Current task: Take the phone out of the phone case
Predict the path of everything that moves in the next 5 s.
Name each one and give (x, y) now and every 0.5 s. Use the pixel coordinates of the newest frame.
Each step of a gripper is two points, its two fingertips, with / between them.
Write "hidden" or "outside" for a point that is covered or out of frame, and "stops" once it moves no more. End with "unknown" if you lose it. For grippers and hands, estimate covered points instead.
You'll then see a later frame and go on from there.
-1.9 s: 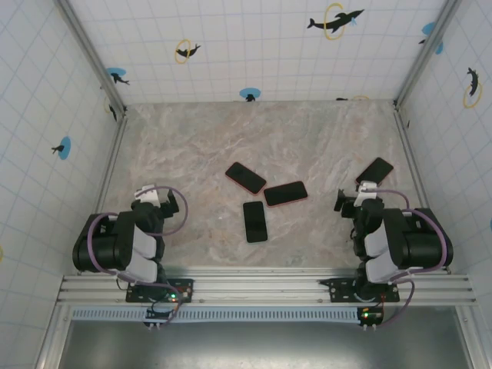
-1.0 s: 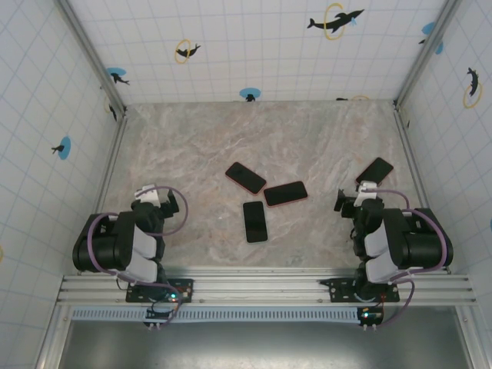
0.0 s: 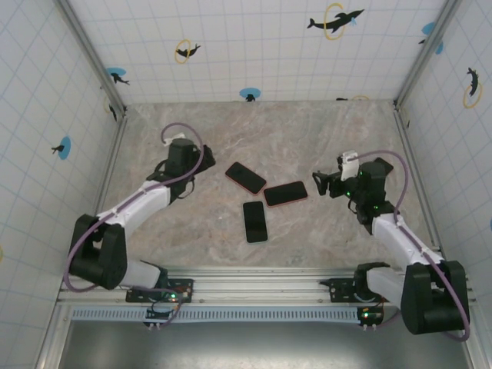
black smartphone: (246, 178) (246, 178) (246, 178) (246, 178) (244, 177) (242, 177) (244, 173) (250, 162) (260, 156) (263, 155) (266, 151)
pink phone case: (246, 178) (246, 178) (246, 178) (246, 178) (244, 177) (242, 177) (244, 173) (250, 162) (260, 156) (263, 155) (266, 151)
robot's left gripper: (186, 161)/(209, 150) (218, 172)/(239, 157) (233, 179)/(251, 163) (235, 185)/(253, 170) (236, 184)/(251, 171) (235, 183)/(250, 171) (228, 172)/(244, 161) (236, 161)/(253, 149) (249, 156)/(266, 145) (254, 156)/(271, 146) (253, 152)/(274, 140)
robot's right gripper: (313, 173)/(337, 166) (288, 184)/(307, 172) (285, 185)/(304, 173) (288, 186)/(307, 175) (290, 186)/(309, 177) (288, 186)/(306, 178) (285, 182)/(300, 178) (275, 179)/(287, 178) (268, 169)/(275, 169) (268, 165)/(270, 165) (270, 162)/(271, 163)

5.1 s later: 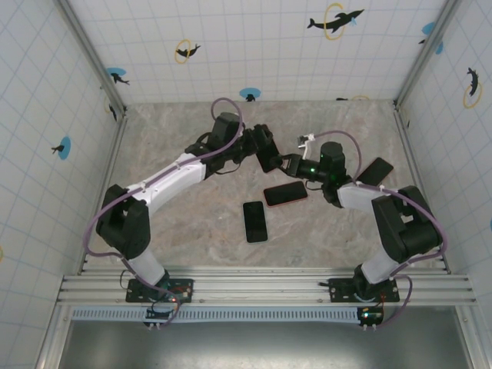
black smartphone: (266, 150) (272, 132) (272, 131) (270, 131) (268, 130) (267, 128) (268, 125) (269, 122) (270, 121) (271, 122) (273, 125)
pink phone case: (266, 150) (272, 132) (272, 131) (270, 131) (268, 130) (267, 128) (268, 125) (269, 122) (270, 121) (271, 122) (273, 125)
robot's left gripper: (251, 148)/(271, 135) (257, 128)/(267, 119) (266, 121)/(269, 117) (267, 117)/(268, 116) (261, 114)/(262, 113) (260, 116)/(261, 114) (261, 112)/(262, 111) (261, 112)/(262, 110) (262, 110)/(262, 108) (264, 113)/(265, 112) (270, 111)/(271, 110)
robot's right gripper: (271, 159)/(272, 160) (277, 145)/(277, 145) (278, 143)/(277, 144) (278, 143)/(277, 145) (279, 147)/(278, 150) (274, 151)/(274, 152) (273, 146)/(273, 148) (273, 144)/(273, 145) (272, 145)/(272, 145) (272, 150)/(273, 150) (287, 158)/(292, 153)

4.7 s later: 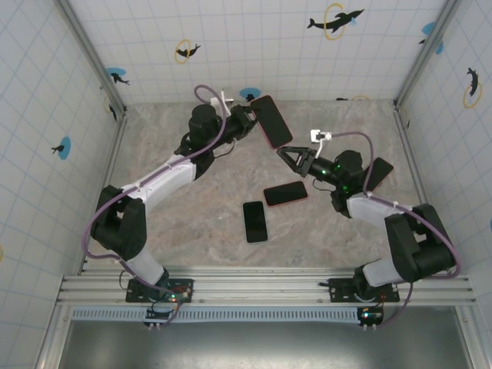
black smartphone: (271, 122) (274, 127) (274, 132) (274, 134) (274, 135) (273, 135) (273, 134) (274, 131) (274, 128) (281, 137) (279, 135)
pink phone case: (271, 122) (274, 127) (274, 132) (274, 134) (274, 135) (273, 135) (273, 134) (274, 131) (274, 128) (281, 137) (279, 135)
robot's left gripper: (265, 110)/(265, 109) (273, 110)/(273, 110) (273, 117)/(274, 118) (273, 119)/(274, 119) (274, 122)/(275, 122) (274, 121)/(274, 121) (274, 120)/(274, 120) (275, 118)/(276, 118) (276, 114)/(277, 115) (283, 122)/(284, 123) (277, 119)/(278, 119)
robot's right gripper: (278, 149)/(280, 148) (287, 162)/(292, 155) (283, 164)/(285, 157) (280, 163)/(280, 157) (277, 162)/(277, 159) (277, 164)/(276, 160) (277, 164)/(277, 161) (277, 161)/(277, 159) (277, 156)/(277, 154) (279, 150)/(279, 147) (291, 147)/(295, 139)

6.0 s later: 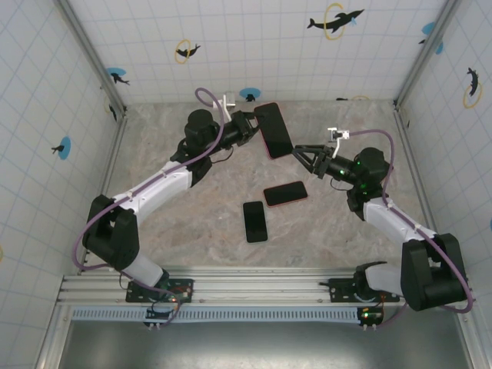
black smartphone: (274, 131) (274, 131) (274, 131) (276, 130) (277, 130) (278, 132) (280, 130) (284, 125) (287, 123) stops
pink phone case: (274, 131) (274, 131) (274, 131) (276, 130) (277, 130) (278, 132) (280, 130) (285, 126) (288, 124) stops
robot's left gripper: (268, 117)/(269, 116) (268, 118)/(269, 117) (269, 116)/(269, 116) (271, 116)/(271, 115) (272, 116)/(272, 114) (270, 122)/(273, 114) (266, 133)/(273, 121) (264, 155)/(271, 142) (281, 149)/(286, 137) (291, 150)/(294, 138) (292, 147)/(294, 135)
robot's right gripper: (293, 150)/(295, 147) (295, 147)/(298, 145) (293, 148)/(296, 146) (286, 147)/(287, 147) (286, 144)/(286, 144) (287, 145)/(287, 146) (289, 142)/(289, 143) (293, 137)/(293, 137) stops

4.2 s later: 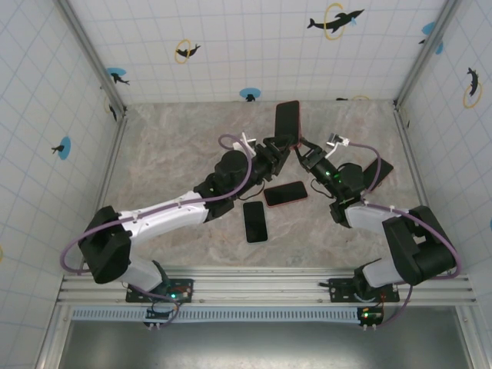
robot's left gripper: (289, 149)/(292, 137) (291, 148)/(293, 136) (294, 148)/(296, 136) (293, 150)/(295, 139) (294, 158)/(296, 147) (292, 155)/(294, 145) (293, 154)/(295, 144) (293, 158)/(295, 148) stops

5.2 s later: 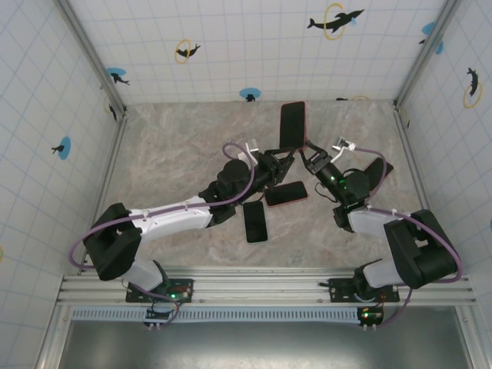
black smartphone: (293, 125) (289, 127) (288, 128) (291, 131) (290, 129) (289, 134) (234, 148) (209, 158) (192, 163) (178, 168) (177, 171)
pink phone case: (294, 126) (290, 128) (288, 129) (292, 134) (291, 133) (291, 135) (279, 146) (259, 152) (238, 156) (220, 160) (214, 164)
robot's left gripper: (293, 157)/(294, 150) (295, 154)/(295, 147) (292, 152)/(293, 146) (290, 145)/(290, 139) (291, 141)/(291, 140) (288, 146)/(288, 144) (234, 157)/(235, 156) (199, 168)/(200, 166) (180, 177)/(180, 175) (175, 176)/(175, 173) (172, 181)/(172, 178)
robot's right gripper: (299, 140)/(299, 140) (296, 141)/(296, 142) (294, 142)/(294, 142) (297, 146)/(297, 146) (294, 146)/(294, 146) (294, 147)/(295, 148) (284, 158)/(285, 158) (264, 162)/(265, 163) (241, 163)/(242, 163) (226, 169)/(227, 169) (218, 172)/(219, 173)

